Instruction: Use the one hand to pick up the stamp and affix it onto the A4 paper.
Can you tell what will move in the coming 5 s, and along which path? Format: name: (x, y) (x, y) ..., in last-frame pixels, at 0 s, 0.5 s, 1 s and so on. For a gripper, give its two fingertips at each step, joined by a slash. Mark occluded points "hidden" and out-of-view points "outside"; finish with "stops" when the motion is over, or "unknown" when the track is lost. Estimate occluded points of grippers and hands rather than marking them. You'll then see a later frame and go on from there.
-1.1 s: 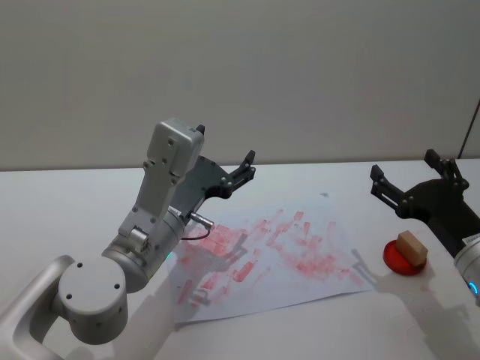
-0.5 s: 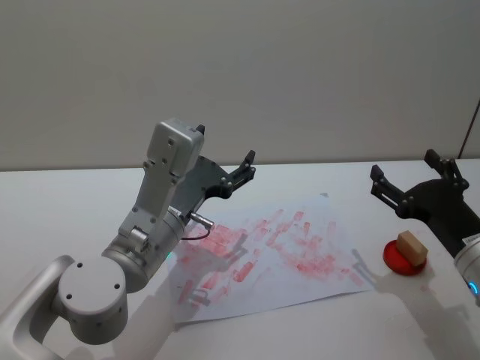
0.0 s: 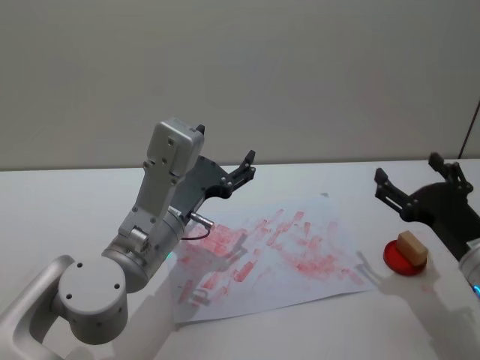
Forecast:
wooden stamp block: (412, 248) (412, 248) (412, 248) (412, 248) (412, 248) (412, 248) (412, 245) (412, 243) (378, 227) (347, 220) (329, 252)
robot's right gripper: (379, 173)/(430, 158) (422, 214)/(474, 203) (425, 249)/(475, 238) (409, 258)/(456, 246) (397, 252)/(442, 238) (396, 245)/(428, 235) (405, 241)/(416, 238) (404, 237)/(414, 233) (379, 211)/(388, 206) (338, 214)/(346, 208) (322, 248)/(329, 242)

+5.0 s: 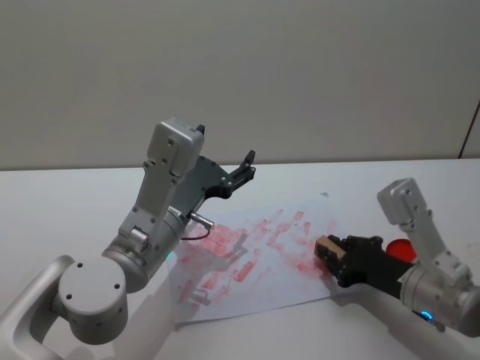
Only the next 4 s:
wooden stamp block: (329, 252) (325, 257) (324, 246) (353, 203) (395, 206) (423, 229) (424, 239) (416, 244) (412, 246)
robot's right gripper: (322, 248)/(329, 242) (317, 257)/(325, 250) (316, 244)/(323, 238) (339, 196)/(347, 190) (397, 204)/(407, 199) (419, 226)/(429, 222) (417, 236)/(427, 232) (406, 239)/(416, 235) (393, 243)/(415, 231)

